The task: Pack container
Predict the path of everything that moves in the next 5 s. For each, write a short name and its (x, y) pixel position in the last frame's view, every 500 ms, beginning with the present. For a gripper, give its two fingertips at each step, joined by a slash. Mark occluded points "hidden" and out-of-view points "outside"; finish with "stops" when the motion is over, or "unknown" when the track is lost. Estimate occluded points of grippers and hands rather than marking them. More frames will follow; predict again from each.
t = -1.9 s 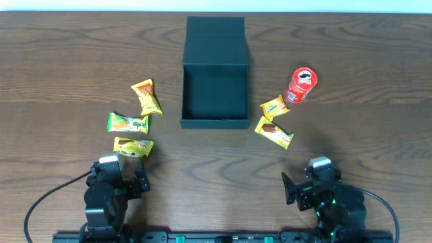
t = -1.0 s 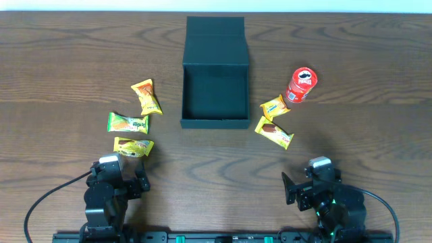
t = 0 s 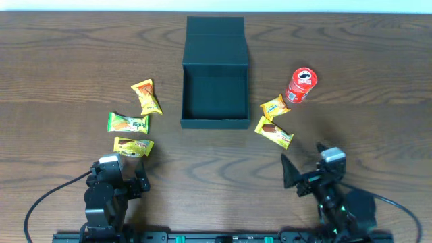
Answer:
red Pringles can: (301, 85) (301, 85) (301, 85) (301, 85) (301, 85) (301, 85) (301, 85) (300, 82) (290, 68) (259, 57) (215, 63)
robot's right gripper: (283, 157)/(316, 146) (287, 147)/(307, 142) (287, 96)/(320, 94) (288, 69)/(321, 73) (290, 88)/(321, 91) (293, 78)/(325, 81) (288, 81)/(318, 84) (293, 81)/(314, 82) (291, 79)/(310, 81) (267, 37)/(281, 39) (200, 62)/(212, 61)

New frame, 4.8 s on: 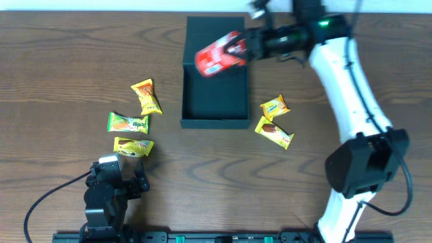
red Pringles can: (221, 54) (207, 78) (199, 94) (203, 98) (207, 103) (206, 103) (205, 101) (215, 102) stops
robot's right gripper: (221, 51)/(232, 50) (200, 71)/(210, 75) (203, 80)/(214, 89) (210, 81)/(223, 92) (206, 92)/(220, 101) (205, 91)/(219, 102) (199, 86)/(219, 106) (208, 90)/(229, 112) (214, 70)/(235, 67) (228, 102)/(228, 102) (219, 114)/(219, 114)

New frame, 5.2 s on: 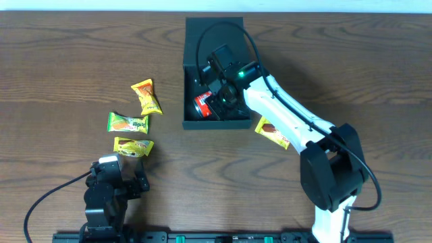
red Pringles can: (213, 102) (213, 102) (214, 103) (218, 110) (219, 112) (219, 112) (219, 111) (224, 110) (231, 110) (232, 108) (232, 106)
robot's right gripper: (215, 108)/(215, 108) (220, 76)/(220, 76) (217, 85)/(217, 85) (224, 99)/(224, 99) (227, 101)/(227, 101) (197, 83)/(197, 83) (188, 103)/(188, 103) (198, 118)/(198, 118) (209, 120)/(209, 120) (198, 113)/(198, 113) (232, 76)/(232, 76)

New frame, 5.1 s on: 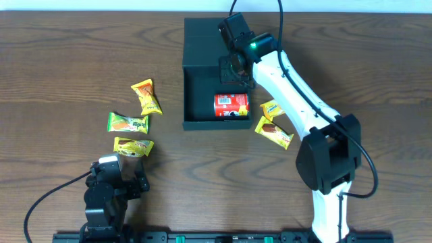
robot's right gripper: (232, 75)/(232, 75) (236, 95)/(236, 95) (236, 98)/(236, 98) (231, 62)/(231, 62) (293, 76)/(299, 75) (273, 109)/(295, 104) (266, 109)/(293, 101) (263, 109)/(290, 98) (264, 110)/(289, 99) (264, 112)/(288, 102) (267, 111)/(284, 104)

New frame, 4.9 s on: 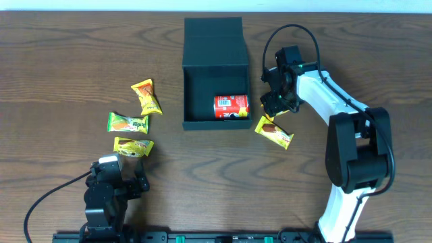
small yellow snack packet: (275, 107) (276, 103) (267, 85) (224, 86) (205, 102) (201, 109) stops
robot's right gripper: (267, 111)/(284, 104) (268, 110)/(282, 104) (268, 69)/(281, 65) (208, 77)/(217, 67) (199, 105)/(206, 93) (195, 115)/(202, 105) (191, 115)/(202, 109) (191, 110)/(204, 109) (192, 110)/(205, 110) (187, 112)/(211, 111) (191, 87)/(215, 85)

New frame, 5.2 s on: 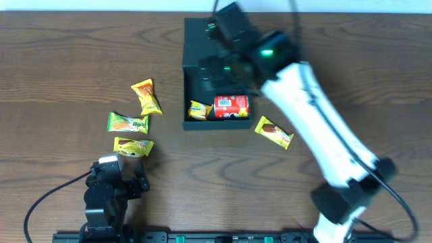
long yellow-orange snack packet: (146, 97) (146, 97) (146, 97) (146, 97) (146, 97) (146, 97) (147, 97) (149, 96) (152, 96) (158, 101) (158, 101)
robot's left gripper: (108, 163)/(140, 160) (107, 163)/(140, 160) (123, 155)/(143, 145) (118, 143)/(144, 132) (117, 113)/(148, 105) (128, 94)/(156, 91) (142, 99)/(154, 97) (148, 99)/(150, 99) (147, 73)/(147, 73) (136, 51)/(150, 48) (138, 73)/(166, 69)
robot's right gripper: (207, 77)/(237, 70) (269, 79)/(298, 71) (275, 84)/(305, 76) (293, 77)/(323, 73) (303, 78)/(328, 73) (301, 83)/(326, 78) (302, 83)/(326, 78) (302, 82)/(324, 78) (291, 87)/(313, 80) (277, 126)/(298, 115) (274, 133)/(292, 124)

